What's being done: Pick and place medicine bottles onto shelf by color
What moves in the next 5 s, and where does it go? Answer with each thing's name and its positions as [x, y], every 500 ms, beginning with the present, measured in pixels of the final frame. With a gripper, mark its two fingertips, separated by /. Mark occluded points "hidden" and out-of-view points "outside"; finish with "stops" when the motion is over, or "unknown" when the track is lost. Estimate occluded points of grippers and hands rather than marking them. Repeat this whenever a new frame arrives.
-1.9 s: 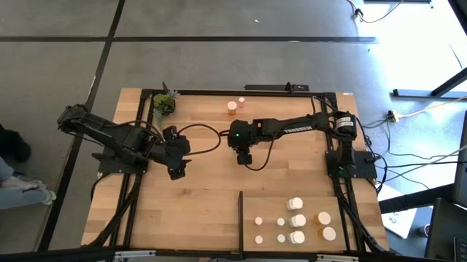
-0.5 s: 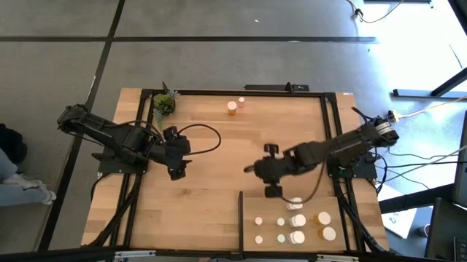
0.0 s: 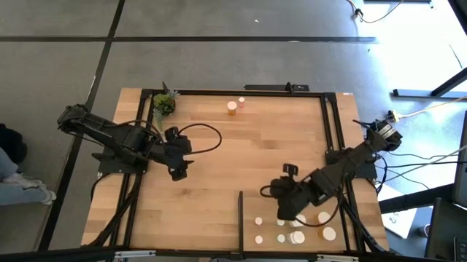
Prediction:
robot's left gripper: [191, 148]/[194, 161] [200, 160]/[198, 174] [200, 159]/[198, 173] [200, 159]/[198, 173] [200, 159]/[198, 173] [200, 159]/[198, 173] [200, 158]/[199, 172] [203, 140]/[204, 154] [213, 119]/[212, 131] [220, 105]/[220, 115] [225, 105]/[225, 116]
robot's right gripper: [274, 195]/[274, 187] [277, 203]/[279, 196] [278, 206]/[280, 200] [279, 206]/[280, 199] [278, 212]/[280, 202] [278, 212]/[280, 202] [273, 209]/[275, 198] [272, 181]/[276, 171] [271, 153]/[275, 143] [264, 132]/[266, 122] [256, 118]/[258, 109]

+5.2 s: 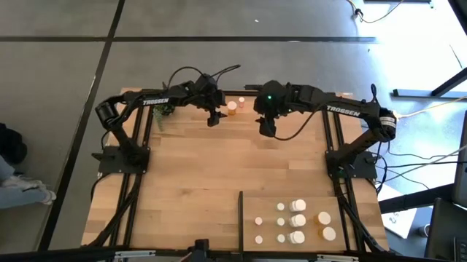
robot's left gripper: [226, 106]/[227, 116] [227, 100]/[229, 110] [225, 101]/[227, 110] [226, 101]/[227, 111] [226, 102]/[228, 111] [226, 102]/[228, 111] [227, 96]/[230, 111] [229, 96]/[232, 112] stops
robot's right gripper: [256, 121]/[257, 112] [249, 124]/[250, 115] [245, 125]/[248, 117] stops

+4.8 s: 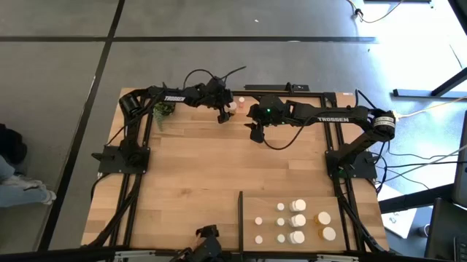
orange bottle with white cap: [232, 108] [232, 108] [232, 108] [232, 114] [231, 119] [231, 124] [239, 133] [247, 142] [256, 144] [264, 147] [268, 149]
robot's left gripper: [231, 100]/[234, 115] [230, 99]/[234, 113] [230, 101]/[234, 112] [232, 104]/[234, 111] [228, 104]/[230, 111] [229, 120]/[231, 128] [240, 133]/[241, 142] [246, 137]/[247, 147] [253, 144]/[252, 153] [261, 144]/[260, 153] [273, 147]/[271, 156]
robot's right gripper: [244, 125]/[247, 116] [244, 125]/[247, 116] [244, 125]/[247, 116] [244, 125]/[247, 116] [244, 125]/[247, 116] [244, 125]/[247, 116] [253, 132]/[254, 122] [265, 143]/[266, 133] [267, 152]/[268, 142] [272, 159]/[272, 150] [282, 158]/[281, 148]

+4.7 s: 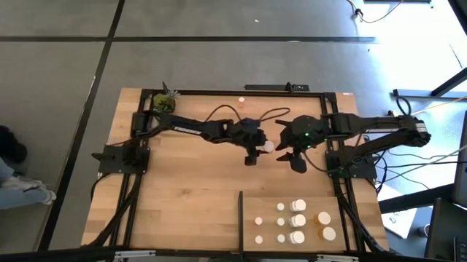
robot's left gripper: [268, 143]/[267, 152] [272, 151]/[271, 159] [270, 151]/[269, 160] [270, 151]/[269, 159] [268, 147]/[267, 160] [264, 145]/[262, 159] [254, 129]/[255, 144] [243, 117]/[246, 133] [220, 105]/[225, 121] [210, 114]/[212, 131] [212, 124]/[210, 141]
robot's right gripper: [276, 161]/[275, 151] [283, 157]/[282, 147] [283, 157]/[281, 148] [283, 157]/[281, 148] [283, 157]/[281, 148] [283, 157]/[281, 147] [282, 157]/[280, 147] [280, 149]/[281, 140] [281, 146]/[283, 137] [276, 153]/[276, 143] [276, 153]/[277, 143]

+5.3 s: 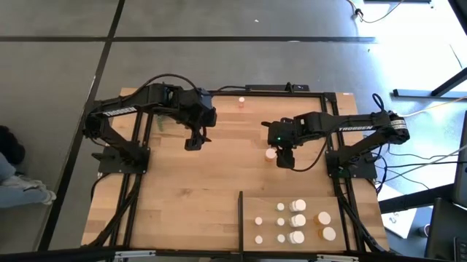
robot's left gripper: [213, 124]/[211, 141] [213, 124]/[211, 141] [214, 124]/[211, 141] [217, 123]/[215, 140] [217, 122]/[215, 139] [217, 122]/[215, 139] [219, 122]/[216, 139] [219, 122]/[217, 139] [224, 127]/[219, 144] stops
robot's right gripper: [276, 153]/[277, 143] [276, 153]/[277, 143] [272, 154]/[275, 138] [270, 158]/[273, 142] [270, 162]/[273, 146] [268, 161]/[271, 147] [268, 158]/[270, 150] [269, 160]/[271, 151] [282, 164]/[286, 156] [303, 177]/[310, 170] [318, 192]/[326, 186]

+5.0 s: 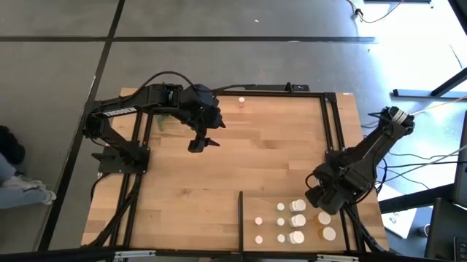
robot's left gripper: [224, 128]/[219, 145] [224, 128]/[219, 145] [224, 128]/[219, 145] [224, 128]/[219, 145] [224, 128]/[219, 145] [222, 123]/[218, 140] [224, 107]/[219, 122] [224, 86]/[223, 100] [230, 92]/[229, 105] [235, 93]/[234, 106] [236, 90]/[235, 103]
robot's right gripper: [318, 192]/[326, 186] [315, 203]/[323, 198] [314, 206]/[322, 200] [313, 206]/[323, 199] [314, 206]/[324, 199] [314, 204]/[324, 197] [300, 178]/[306, 170] [295, 148]/[302, 138] [288, 134]/[296, 123] [288, 130]/[297, 121] [289, 128]/[298, 119]

